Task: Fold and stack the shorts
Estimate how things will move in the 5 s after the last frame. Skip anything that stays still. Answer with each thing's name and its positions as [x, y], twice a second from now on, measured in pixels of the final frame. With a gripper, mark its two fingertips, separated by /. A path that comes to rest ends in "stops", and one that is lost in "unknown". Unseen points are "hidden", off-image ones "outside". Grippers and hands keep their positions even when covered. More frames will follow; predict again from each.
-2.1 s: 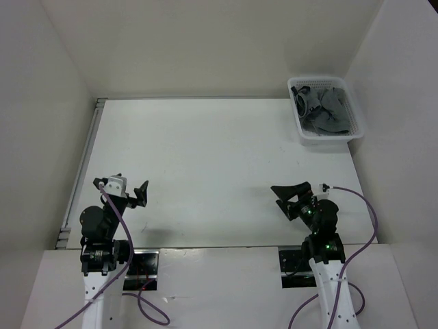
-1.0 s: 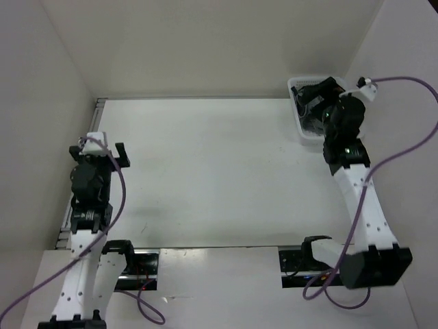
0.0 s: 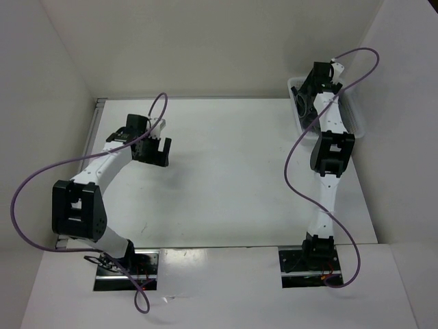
grey shorts: [323, 111] [323, 111] [316, 97] [291, 68] [226, 133] [224, 137] [222, 141] [222, 151] [223, 165] stops
robot's left gripper: [148, 159]/[167, 164] [148, 158]/[168, 162] [145, 150]/[166, 155] [138, 149]/[161, 155] [129, 145]/[153, 150] [135, 157]/[157, 162] [123, 157]/[146, 160] [124, 157]/[147, 160] [148, 171]/[167, 177] [147, 167]/[166, 173] [150, 172]/[169, 178]
robot's right gripper: [308, 91]/[324, 101] [311, 116]/[312, 116] [335, 76]/[335, 76] [294, 14]/[294, 14] [217, 73]/[237, 71] [207, 128]/[225, 123] [180, 166]/[189, 160] [209, 182]/[218, 176] [206, 142]/[226, 135] [190, 145]/[207, 138] [195, 145]/[195, 145]

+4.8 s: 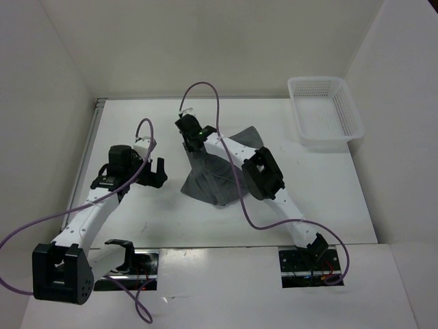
grey shorts: [222, 166] [225, 166] [229, 173] [230, 174] [232, 173] [222, 123] [207, 142] [206, 142] [206, 142] [204, 136] [200, 119]
robot's left gripper: [147, 171]/[167, 176] [159, 176]/[177, 183] [179, 179]/[194, 189] [183, 172]/[198, 181] [198, 196]/[198, 196] [155, 110]/[155, 110] [151, 167]/[151, 167] [149, 170]/[149, 170] [149, 171]/[149, 171] [125, 134]/[125, 134] [113, 116]/[113, 116]
robot's right gripper: [192, 147]/[197, 145] [202, 139]/[203, 139] [228, 145]/[228, 145] [233, 147]/[233, 147] [236, 146]/[236, 146] [244, 91]/[244, 90] [238, 143]/[254, 137] [218, 152]/[234, 151] [209, 140]/[216, 141] [235, 76]/[235, 76] [241, 102]/[241, 102]

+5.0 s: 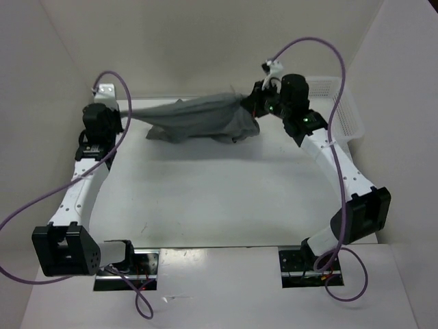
grey shorts: [200, 119] [195, 152] [190, 171] [190, 172] [190, 174] [190, 175] [190, 175] [190, 174] [191, 169] [191, 164] [191, 164]
robot's left gripper: [113, 116]/[113, 116] [126, 186]/[126, 186] [121, 214]/[137, 216] [124, 181]/[142, 182] [128, 172]/[145, 173] [127, 164]/[143, 164] [130, 135]/[148, 136] [139, 144]/[151, 145] [135, 147]/[140, 147] [137, 98]/[152, 99] [152, 110]/[165, 111]
robot's right gripper: [241, 103]/[241, 103] [246, 178]/[246, 178] [231, 192]/[241, 188] [233, 180]/[233, 180] [245, 203]/[245, 203] [247, 202]/[247, 202] [252, 138]/[258, 139] [246, 149]/[260, 150] [243, 137]/[249, 137] [245, 122]/[254, 122] [243, 119]/[255, 120]

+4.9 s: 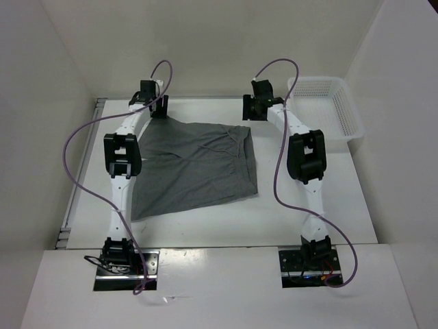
grey shorts: [191, 164] [191, 164] [191, 164] [191, 164] [196, 156] [200, 153] [202, 155] [202, 156] [200, 168] [198, 181] [197, 182]
robot's left gripper: [151, 114]/[164, 116] [160, 113]/[164, 114] [148, 116]/[160, 117] [162, 118]/[162, 118] [157, 105]/[157, 105] [164, 88]/[164, 88] [179, 95]/[179, 95] [170, 106]/[170, 106] [144, 136]/[144, 136] [139, 169]/[139, 169] [135, 174]/[145, 175]
robot's right gripper: [243, 119]/[254, 119] [240, 127]/[252, 127] [238, 127]/[251, 128] [243, 129]/[244, 129] [251, 122]/[251, 122] [254, 113]/[254, 113] [256, 120]/[256, 120] [256, 119]/[256, 119] [251, 121]/[251, 121] [238, 166]/[240, 164] [237, 179]/[249, 178]

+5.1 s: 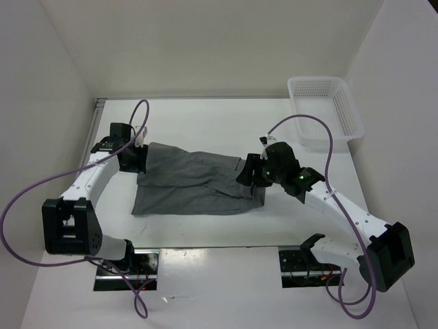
grey shorts: [196, 182] [196, 182] [196, 182] [196, 182] [196, 182] [196, 182] [198, 176] [199, 179] [200, 191] [203, 200] [204, 202]
robot's left gripper: [135, 170]/[145, 171] [138, 175]/[146, 174] [146, 170]/[147, 170] [147, 169]/[147, 169] [146, 168]/[146, 168] [146, 167]/[146, 167] [141, 132]/[141, 132] [144, 170]/[144, 170] [136, 187]/[136, 187] [139, 207]/[144, 207] [136, 199]/[144, 201]
robot's right gripper: [237, 179]/[249, 180] [235, 180]/[247, 182] [236, 177]/[247, 180] [242, 173]/[254, 178] [246, 174]/[257, 179] [243, 181]/[253, 187] [248, 138]/[248, 138] [253, 165]/[253, 165] [261, 175]/[261, 175] [265, 192]/[269, 194] [268, 173]/[270, 173]

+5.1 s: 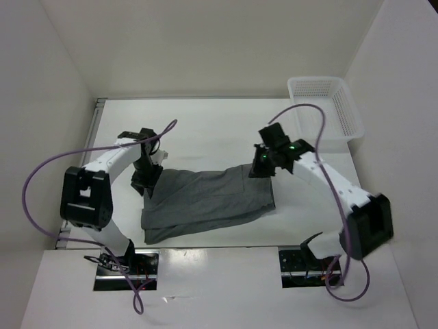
grey shorts: [204, 202] [203, 198] [198, 149] [198, 147] [198, 147] [198, 147] [198, 147] [199, 147] [201, 160] [203, 160] [204, 162]
robot's left gripper: [144, 195]/[151, 197] [148, 198]/[155, 201] [153, 141]/[160, 142] [142, 133]/[150, 133] [140, 138]/[149, 138] [143, 153]/[150, 152] [148, 154]/[148, 154] [144, 140]/[144, 140] [147, 183]/[147, 183] [146, 182]/[147, 182] [146, 186]/[149, 185]
robot's right gripper: [250, 176]/[250, 176] [242, 191]/[242, 191] [231, 140]/[231, 140] [237, 126]/[241, 127] [246, 140]/[255, 143] [248, 139]/[257, 143] [247, 145]/[251, 147] [256, 139]/[256, 139] [259, 160]/[259, 160] [261, 159]/[261, 159] [264, 156]/[267, 158]

